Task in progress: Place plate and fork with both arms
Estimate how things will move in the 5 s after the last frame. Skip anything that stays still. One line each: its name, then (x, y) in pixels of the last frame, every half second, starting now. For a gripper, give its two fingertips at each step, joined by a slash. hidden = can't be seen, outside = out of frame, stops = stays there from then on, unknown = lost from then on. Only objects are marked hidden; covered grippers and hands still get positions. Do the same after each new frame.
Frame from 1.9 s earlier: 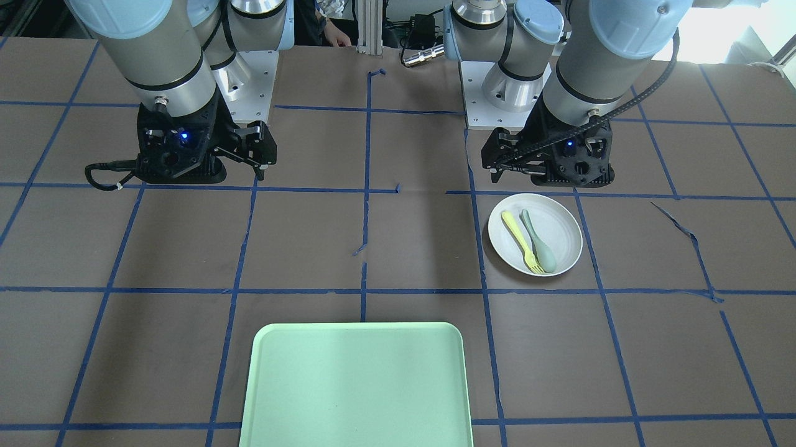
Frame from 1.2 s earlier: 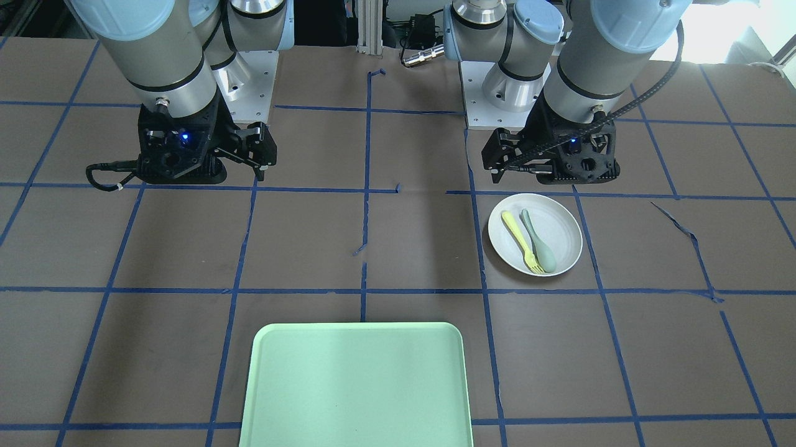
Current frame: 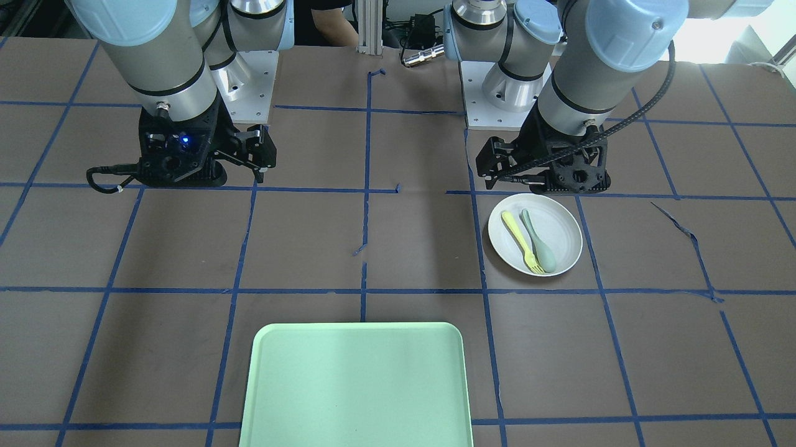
white round plate: (535, 235) (535, 235) (535, 235) (535, 235) (535, 235) (535, 235) (542, 239) (548, 244) (512, 275) (448, 323) (398, 357)
yellow plastic fork: (522, 242) (522, 242) (522, 242) (522, 242) (522, 242) (523, 242) (529, 248) (536, 254) (499, 284) (433, 332) (382, 365)
pale green spoon: (539, 242) (539, 242) (539, 242) (539, 242) (539, 242) (539, 242) (545, 246) (551, 250) (515, 280) (450, 327) (400, 360)
robot's left gripper: (545, 184)/(491, 186) (544, 186)/(490, 188) (556, 188)/(502, 190) (605, 211)/(558, 216) (618, 221)/(583, 228) (593, 228)/(567, 234) (581, 231)/(566, 233) (587, 231)/(584, 232) (598, 247)/(597, 248) (510, 312)/(508, 312) (438, 358)/(436, 357)

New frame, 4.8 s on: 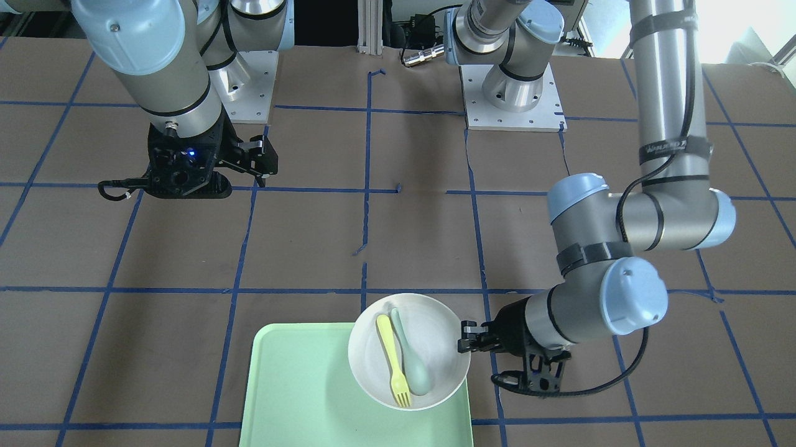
white round plate: (409, 351) (381, 366) (355, 379) stops
yellow plastic fork: (393, 360) (365, 373) (339, 385) stops
pale green spoon: (412, 355) (383, 367) (357, 379) stops
robot's left gripper: (464, 346)/(462, 346) (418, 373)/(416, 373) (409, 383)/(407, 382) (426, 393)/(398, 382) (523, 363)/(470, 352) (591, 301)/(539, 294) (596, 277)/(546, 272) (595, 275)/(546, 270) (596, 275)/(547, 271) (605, 277)/(556, 272) (613, 278)/(564, 273)
robot's right gripper: (262, 183)/(203, 185) (263, 184)/(204, 185) (263, 184)/(204, 185) (264, 201)/(204, 203) (271, 279)/(212, 282) (307, 346)/(273, 347) (337, 364)/(306, 365) (341, 369)/(314, 371) (342, 370)/(315, 372) (344, 369)/(315, 371) (348, 367)/(319, 369)

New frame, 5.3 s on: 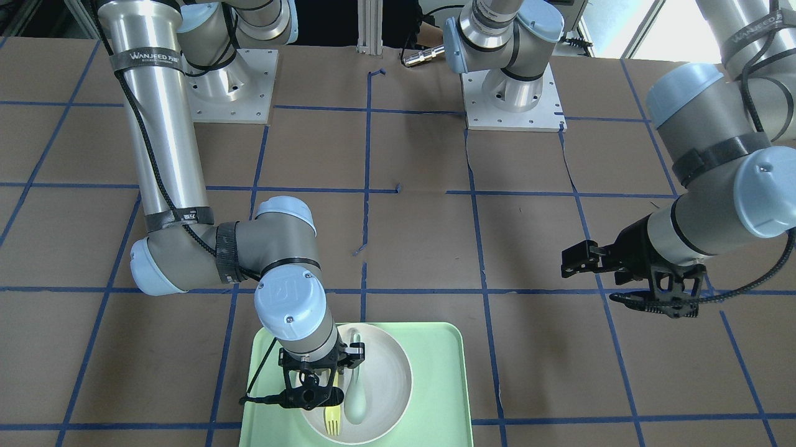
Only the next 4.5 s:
yellow plastic fork: (333, 389) (309, 398) (285, 407) stops
robot's left gripper: (615, 277)/(566, 272) (617, 273)/(568, 267) (618, 272)/(568, 267) (613, 271)/(562, 264) (612, 268)/(561, 261) (609, 256)/(555, 253) (560, 220)/(504, 226) (536, 193)/(481, 195) (536, 182)/(480, 181) (536, 182)/(480, 182)
robot's right gripper: (343, 367)/(325, 368) (335, 367)/(330, 367) (309, 375)/(304, 376) (283, 383)/(277, 384) (289, 374)/(261, 377) (272, 316)/(215, 321) (251, 232)/(186, 235) (259, 195)/(194, 197) (266, 188)/(203, 191) (263, 177)/(200, 179)

